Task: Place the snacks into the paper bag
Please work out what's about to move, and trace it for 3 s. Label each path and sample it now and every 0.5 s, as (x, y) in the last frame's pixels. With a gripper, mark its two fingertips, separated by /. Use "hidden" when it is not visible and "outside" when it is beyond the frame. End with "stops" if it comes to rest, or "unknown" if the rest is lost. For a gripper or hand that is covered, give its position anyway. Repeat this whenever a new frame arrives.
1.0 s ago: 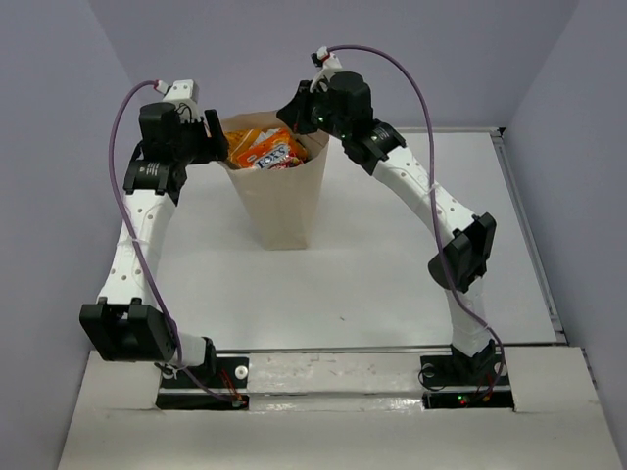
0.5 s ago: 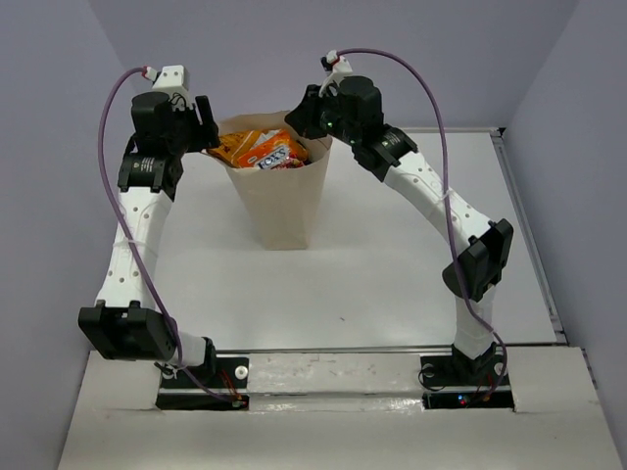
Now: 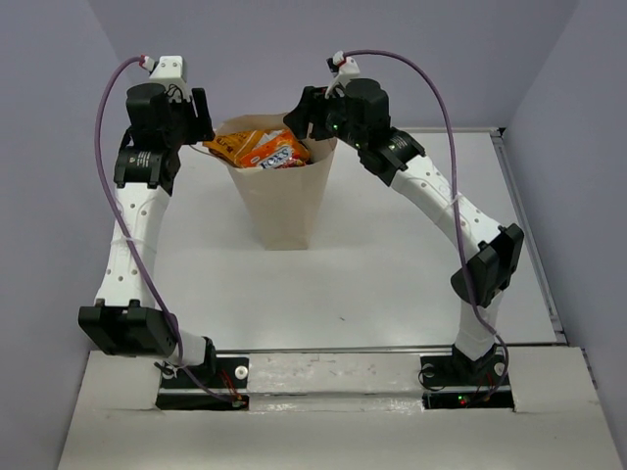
robot's left gripper: (182, 118)/(210, 118) (186, 121)/(212, 121) (186, 121)/(213, 121) (165, 106)/(203, 105) (92, 124)/(133, 114) (118, 228)/(152, 218) (130, 235)/(163, 228)
robot's right gripper: (283, 120)/(302, 116) (291, 119)/(323, 114) (300, 124)/(333, 120) (320, 116)/(356, 113) (403, 118)/(442, 124) (436, 218)/(466, 232) (433, 209)/(461, 225)

